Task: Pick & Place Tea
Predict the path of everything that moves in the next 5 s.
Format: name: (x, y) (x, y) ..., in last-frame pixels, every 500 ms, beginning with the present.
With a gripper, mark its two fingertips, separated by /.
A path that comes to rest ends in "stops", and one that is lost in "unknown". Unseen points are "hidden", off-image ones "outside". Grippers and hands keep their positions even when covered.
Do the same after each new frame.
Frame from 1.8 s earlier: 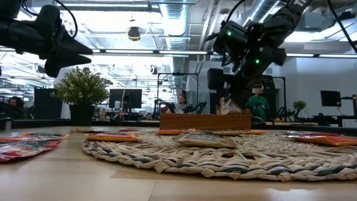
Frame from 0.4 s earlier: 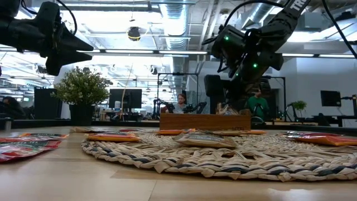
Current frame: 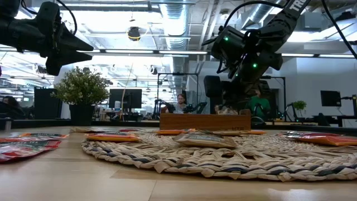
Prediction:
robot's right gripper: (224, 103)/(229, 103) (221, 99)/(231, 99) (219, 90)/(226, 92) (217, 98)/(222, 98) (221, 106)/(225, 106) (226, 110)/(230, 110) (226, 110)/(230, 110) (221, 103)/(224, 103) (224, 95)/(226, 95) (227, 96)/(228, 96) (233, 98)/(233, 98)

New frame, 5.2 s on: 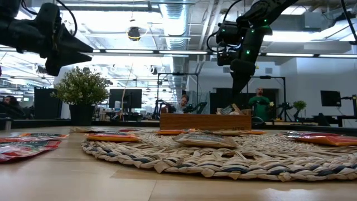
beige tea packet: (230, 115) (231, 117) (231, 116) (231, 116) (231, 116) (229, 112) (231, 108) (231, 108) stops
robot's right gripper: (233, 98)/(233, 98) (233, 108)/(234, 108) (231, 105)/(232, 105) (233, 105)/(233, 105) (232, 106)/(232, 106) (228, 99)/(228, 99) (228, 95)/(228, 95) (234, 92)/(234, 92) (233, 100)/(233, 100) stops

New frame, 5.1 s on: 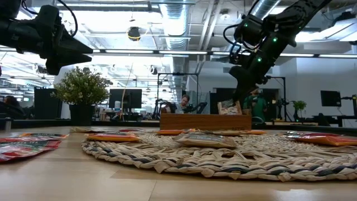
beige tea packet: (230, 111) (230, 111) (231, 112) (230, 111) (229, 114) (229, 120) stops
robot's right gripper: (234, 100)/(234, 100) (233, 99)/(233, 99) (235, 102)/(235, 102) (233, 100)/(233, 100) (234, 100)/(234, 100) (232, 99)/(235, 100) (230, 46)/(233, 53) (256, 44)/(256, 55) (222, 78)/(221, 84) (228, 109)/(224, 111) (220, 114)/(216, 116)

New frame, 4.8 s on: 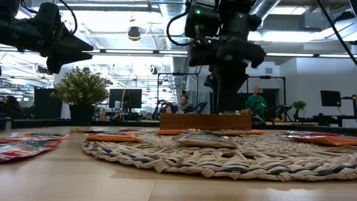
beige tea packet: (226, 133) (226, 133) (226, 133) (221, 119) (217, 106) (226, 88) (228, 92) (229, 101) (231, 110) (232, 114) (231, 115)
robot's right gripper: (220, 111)/(217, 113) (219, 125)/(216, 126) (220, 127)/(217, 127) (222, 134)/(222, 134) (214, 103)/(214, 103) (224, 73)/(224, 73) (232, 87)/(232, 87) (231, 93)/(231, 93) (229, 98)/(229, 98) (231, 103)/(231, 103) (231, 103)/(231, 103)

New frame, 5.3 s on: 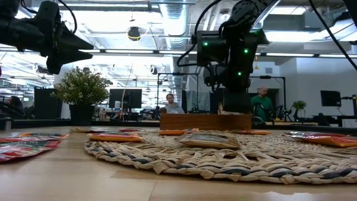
beige tea packet: (209, 141) (209, 141) (209, 141) (209, 141) (209, 141) (209, 141) (208, 141) (207, 140) (211, 132) (220, 112) (230, 92)
robot's right gripper: (231, 105)/(231, 105) (231, 105)/(231, 104) (229, 98)/(229, 91) (233, 72)/(231, 68) (207, 44)/(204, 51) (209, 77)/(209, 83) (203, 113)/(203, 116) (212, 138)/(211, 139) (213, 139)/(213, 139) (217, 80)/(217, 80) (228, 74)/(228, 74)

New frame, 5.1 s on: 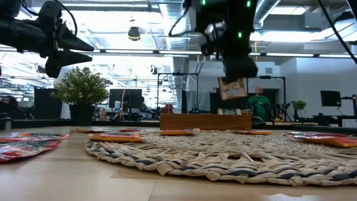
beige tea packet: (232, 88) (230, 99) (231, 105) (231, 110) (233, 113) (235, 114) (233, 117) stops
robot's left gripper: (93, 59)/(94, 50) (93, 59)/(94, 50) (93, 59)/(94, 50) (93, 59)/(94, 50) (93, 59)/(94, 50) (93, 59)/(94, 50) (93, 59)/(94, 50) (93, 59)/(94, 50) (93, 59)/(94, 50) (93, 59)/(94, 50) (95, 45)/(93, 34)
robot's right gripper: (231, 79)/(231, 79) (229, 90)/(229, 90) (229, 95)/(229, 95) (230, 100)/(230, 100) (233, 105)/(233, 105) (234, 106)/(234, 106) (234, 106)/(234, 105) (235, 109)/(234, 101) (237, 65)/(241, 55) (260, 35)/(267, 34) (273, 46)/(283, 53)

